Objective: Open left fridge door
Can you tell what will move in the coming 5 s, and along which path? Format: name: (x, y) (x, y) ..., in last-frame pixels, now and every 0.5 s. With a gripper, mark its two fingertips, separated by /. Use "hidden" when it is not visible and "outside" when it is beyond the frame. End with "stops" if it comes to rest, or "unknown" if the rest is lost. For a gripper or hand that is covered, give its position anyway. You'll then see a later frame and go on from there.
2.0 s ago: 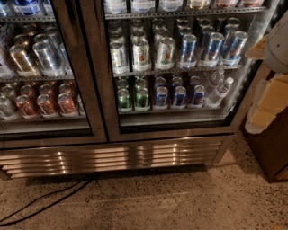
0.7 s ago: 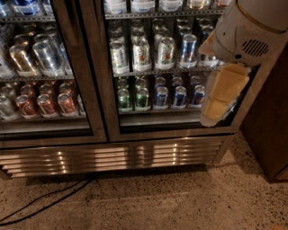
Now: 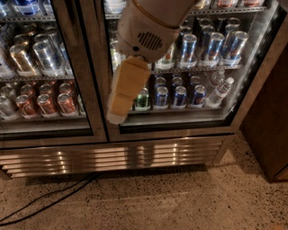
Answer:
robot gripper: (115, 120)/(120, 47) (89, 125)/(99, 49) (82, 126)/(95, 50) (92, 146)/(95, 87) (104, 163)/(108, 115) (115, 163)/(120, 114) (122, 166)/(129, 114) (128, 172)/(140, 113) (125, 177)/(141, 110) (122, 182)/(143, 107) (111, 186)/(138, 102)

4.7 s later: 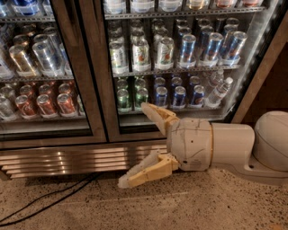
steel-framed glass fridge door: (44, 75) (44, 75) (44, 75) (44, 75) (44, 75) (44, 75) (44, 75) (43, 79) (53, 78) (63, 78) (72, 79)
robot gripper: (122, 184)/(143, 106) (106, 187)/(135, 100) (101, 160)/(136, 83) (103, 116)/(142, 56) (101, 89)/(138, 39) (96, 79)/(131, 32) (94, 80)/(128, 32) (91, 79)/(123, 29) (89, 79)/(121, 29) (88, 79)/(119, 30) (90, 77)/(123, 30)

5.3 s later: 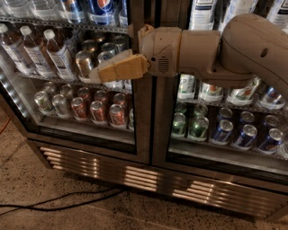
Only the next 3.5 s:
steel-framed glass fridge door: (80, 77) (78, 76) (77, 74) (74, 72) (63, 77) (55, 82) (65, 80) (45, 71)
robot gripper: (92, 76)/(130, 30) (96, 65)/(121, 33) (100, 54)/(112, 36) (102, 47)/(104, 38) (100, 46)/(102, 40) stops

